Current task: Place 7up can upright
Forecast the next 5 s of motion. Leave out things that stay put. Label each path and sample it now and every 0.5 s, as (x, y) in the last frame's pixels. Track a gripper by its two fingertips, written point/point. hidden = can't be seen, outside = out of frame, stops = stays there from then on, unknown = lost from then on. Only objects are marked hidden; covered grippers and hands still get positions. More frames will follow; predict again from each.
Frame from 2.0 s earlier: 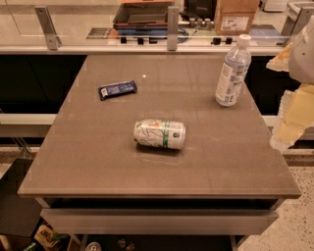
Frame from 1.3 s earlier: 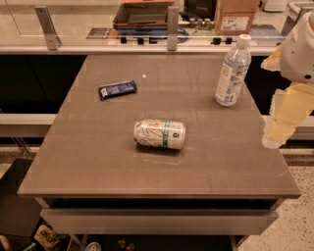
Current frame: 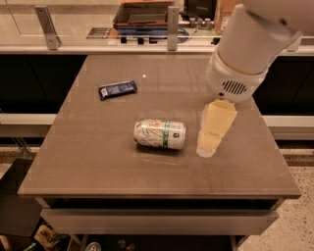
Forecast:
robot gripper with yellow fingers: (204, 154)/(210, 84) (187, 153)/(194, 88) (173, 152)/(181, 92) (169, 152)/(176, 95) (164, 149)/(171, 94) (159, 151)/(165, 96) (156, 155)/(162, 101) (155, 157)/(161, 104) (157, 157)/(161, 111) (162, 151)/(164, 125) (163, 149)/(165, 126)

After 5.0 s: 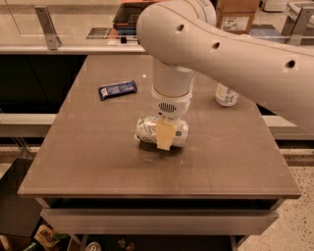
silver and green 7up can: (162, 132) (168, 113) (179, 91) (189, 87) (198, 85) (202, 92) (205, 98) (210, 116) (213, 130) (212, 134) (211, 137)
robot gripper with yellow fingers: (163, 149)/(165, 126) (168, 132)/(171, 108) (180, 111)/(183, 89) (187, 105)/(189, 84) (190, 104)/(192, 83) (192, 110)/(195, 89) (194, 117)/(197, 96) (198, 133)/(202, 111) (199, 145)/(204, 124) (198, 148)/(203, 126) (197, 151)/(202, 129)

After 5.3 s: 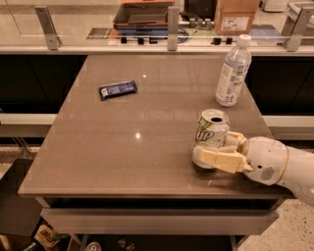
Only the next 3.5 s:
silver and green 7up can: (210, 139) (208, 140) (205, 143) (203, 146) (201, 150) (202, 154) stops
robot gripper with yellow fingers: (196, 153)/(202, 131) (194, 156)/(199, 133) (192, 159)/(197, 136) (190, 164)/(194, 140) (188, 170)/(192, 146) (188, 173)/(192, 149) (192, 184)/(196, 145) (198, 198)/(201, 138)

